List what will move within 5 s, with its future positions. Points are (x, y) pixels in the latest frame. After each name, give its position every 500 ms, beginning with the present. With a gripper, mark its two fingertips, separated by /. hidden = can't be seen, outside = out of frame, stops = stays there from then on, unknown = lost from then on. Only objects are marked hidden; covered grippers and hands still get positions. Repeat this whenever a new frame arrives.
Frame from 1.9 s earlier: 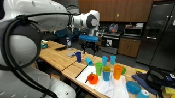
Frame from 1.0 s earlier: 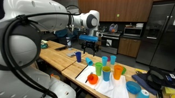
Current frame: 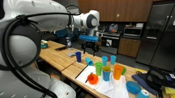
gripper: (94, 57)/(85, 54) (95, 56)/(87, 54) (107, 55)/(98, 54) (107, 54)/(98, 53) (107, 55)/(99, 54) (108, 58)/(99, 56) (103, 57)/(95, 56) (98, 57)/(91, 55) (97, 58)/(90, 56) (96, 59)/(90, 57) (94, 61)/(88, 57)

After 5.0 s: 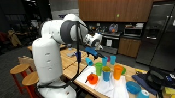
gripper: (94, 61)/(88, 57) (92, 61)/(87, 58) (92, 64)/(87, 60) (93, 63)/(89, 60) (93, 63)/(90, 59) (93, 63)/(90, 59) (92, 64)/(89, 60) (92, 63)/(89, 60) (91, 62)/(89, 60) stops

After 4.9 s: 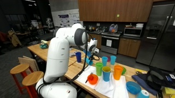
gripper: (91, 61)/(89, 60) (92, 59)/(90, 57) (92, 56)/(90, 54) (93, 57)/(90, 55) (93, 61)/(90, 57) (90, 61)/(89, 56) (89, 62)/(88, 57) (90, 63)/(89, 58) (90, 63)/(88, 58) (88, 63)/(87, 60) (87, 63)/(86, 60)

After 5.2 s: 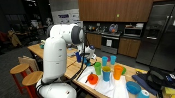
light blue plastic cup: (87, 62) (88, 62) (90, 62) (91, 61) (92, 61) (90, 62) (89, 62) stops
gripper: (87, 63)/(86, 60) (88, 63)/(87, 60) (91, 57)/(90, 55) (92, 54)/(90, 52) (92, 55)/(89, 52) (92, 57)/(88, 53) (92, 60)/(88, 56) (91, 62)/(86, 58) (89, 65)/(85, 61) (90, 61)/(86, 57) (91, 55)/(86, 52)

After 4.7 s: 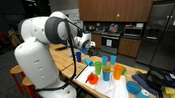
gripper: (90, 57)/(85, 54) (92, 56)/(88, 53) (96, 63)/(91, 58) (96, 67)/(92, 61) (100, 68)/(97, 62) (98, 68)/(95, 61) (95, 68)/(93, 62) (96, 69)/(94, 62) (96, 69)/(95, 62) (97, 69)/(97, 62) (98, 69)/(98, 63)

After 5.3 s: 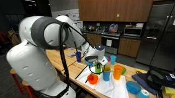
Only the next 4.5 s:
translucent green cup: (98, 68) (99, 66) (99, 62) (99, 60) (99, 59) (99, 59) (97, 63) (95, 67) (97, 67) (102, 61)
gripper: (98, 68)/(98, 64) (99, 66)/(99, 66) (99, 64)/(99, 64) (99, 59)/(99, 58) (100, 60)/(100, 60) (100, 62)/(100, 62) (95, 65)/(95, 64) (93, 70)/(93, 70) (97, 69)/(97, 69) (102, 64)/(102, 63)

